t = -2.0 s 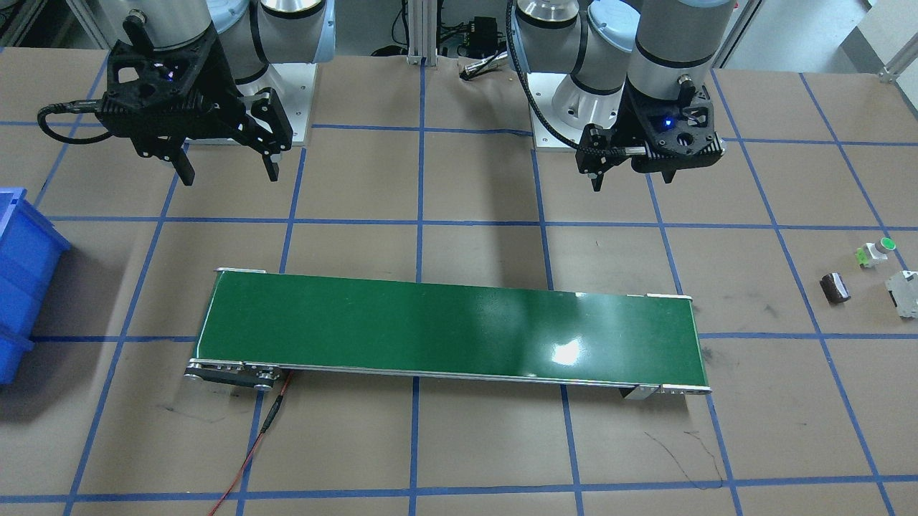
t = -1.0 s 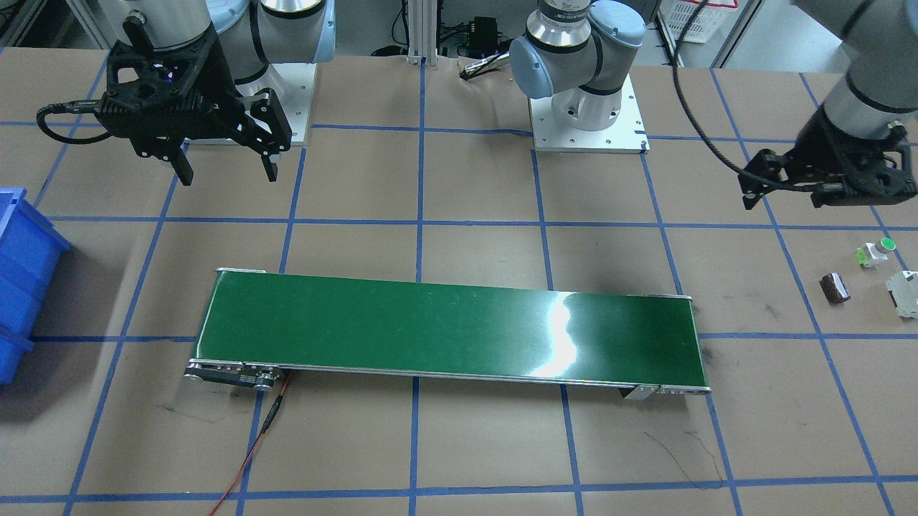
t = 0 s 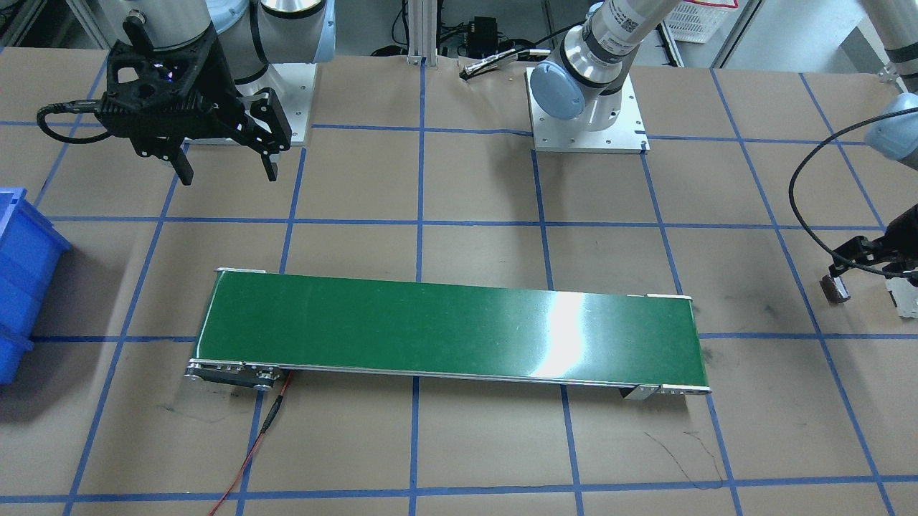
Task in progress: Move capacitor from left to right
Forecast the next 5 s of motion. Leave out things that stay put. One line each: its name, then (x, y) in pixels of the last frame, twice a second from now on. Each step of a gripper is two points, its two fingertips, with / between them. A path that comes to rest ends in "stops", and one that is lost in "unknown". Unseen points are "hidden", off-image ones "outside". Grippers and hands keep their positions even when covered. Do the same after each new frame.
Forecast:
dark cylindrical capacitor: (835, 288) (835, 288) (835, 288) (835, 288) (815, 301) (788, 318) (733, 328) (681, 334) (667, 334) (639, 332) (611, 330)
robot's left gripper: (881, 274)/(832, 273) (858, 278)/(815, 283) (849, 276)/(809, 281) (835, 280)/(818, 282) (858, 276)/(841, 277) (819, 300)/(798, 299) (713, 322)/(692, 321) (681, 320)/(663, 320) (677, 319)/(650, 322) (683, 286)/(629, 289) (716, 219)/(655, 225)
robot's right gripper: (271, 178)/(195, 181) (272, 178)/(195, 181) (272, 178)/(195, 181) (272, 178)/(195, 181) (272, 178)/(195, 181) (271, 179)/(194, 183) (276, 201)/(201, 205) (278, 218)/(205, 221) (278, 223)/(206, 226) stops

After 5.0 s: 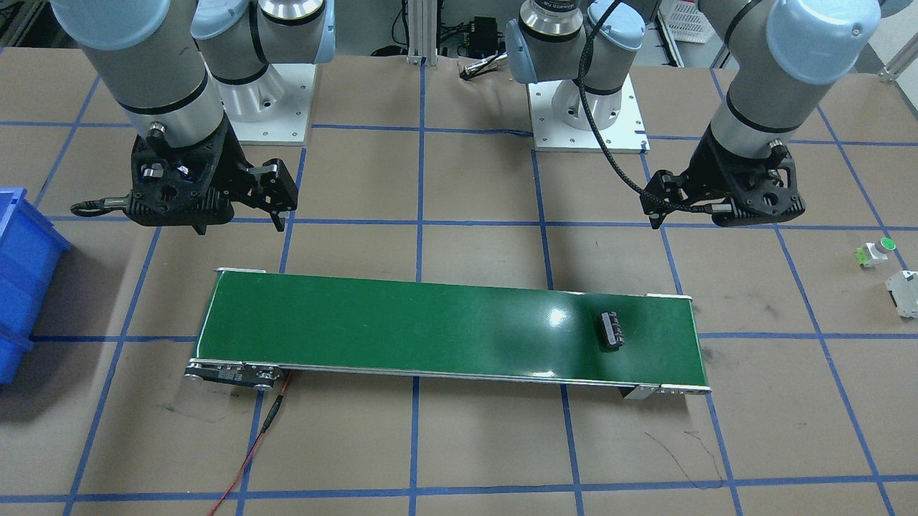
dark cylindrical capacitor: (611, 330) (583, 329) (557, 328) (530, 326) (502, 324) (476, 322) (450, 320) (423, 319) (398, 317) (373, 315) (349, 313)
robot's right gripper: (280, 225)/(208, 228) (290, 277)/(223, 280) (285, 314)/(225, 316) (283, 316)/(225, 317) (282, 317)/(224, 318) (288, 319)/(231, 319) (296, 319)/(239, 318) (297, 318)/(241, 318) (303, 316)/(246, 316) (320, 313)/(263, 315) (325, 314)/(268, 316)

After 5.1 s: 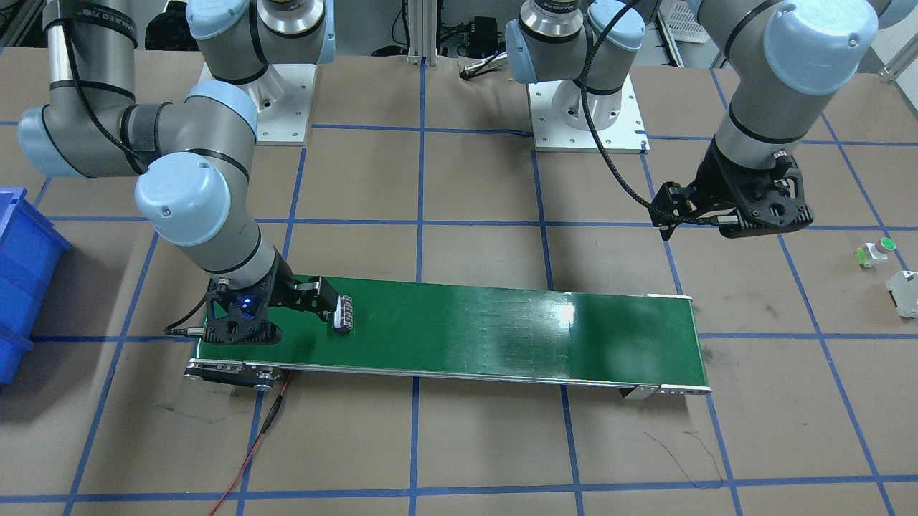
dark cylindrical capacitor: (343, 312) (317, 313) (276, 313) (221, 311) (179, 310) hidden hidden hidden hidden hidden hidden
robot's left gripper: (727, 228)/(665, 235) (725, 236)/(663, 243) (722, 238)/(661, 245) (721, 239)/(660, 245) (721, 239)/(660, 245) (721, 241)/(659, 244) (718, 243)/(657, 249) (702, 240)/(644, 250) (678, 236)/(620, 242) (674, 219)/(615, 223) (674, 219)/(615, 224)
robot's right gripper: (325, 315)/(269, 316) (330, 315)/(275, 316) (316, 313)/(272, 313) (283, 310)/(263, 309) (149, 295)/(124, 294) outside outside outside outside outside outside

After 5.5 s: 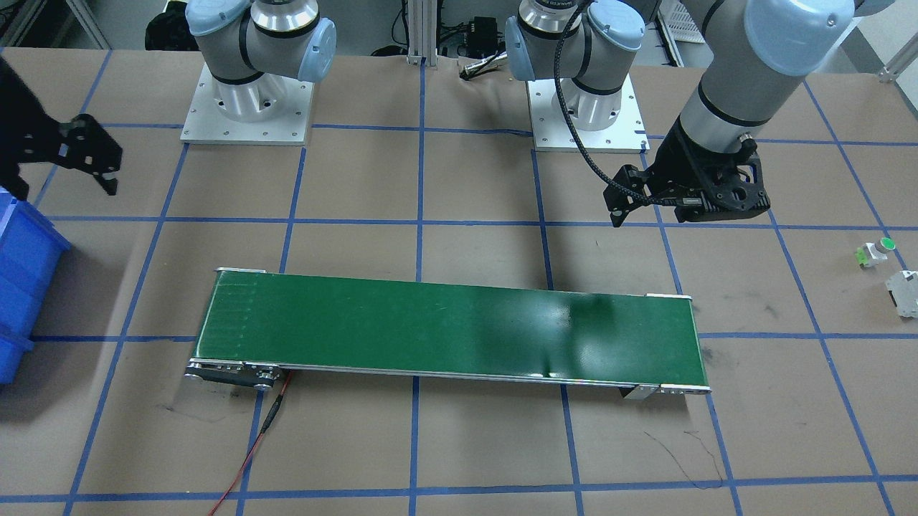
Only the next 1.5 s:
robot's right gripper: (109, 190)/(27, 194) (215, 183)/(135, 186) (223, 183)/(143, 187) (223, 184)/(144, 187)

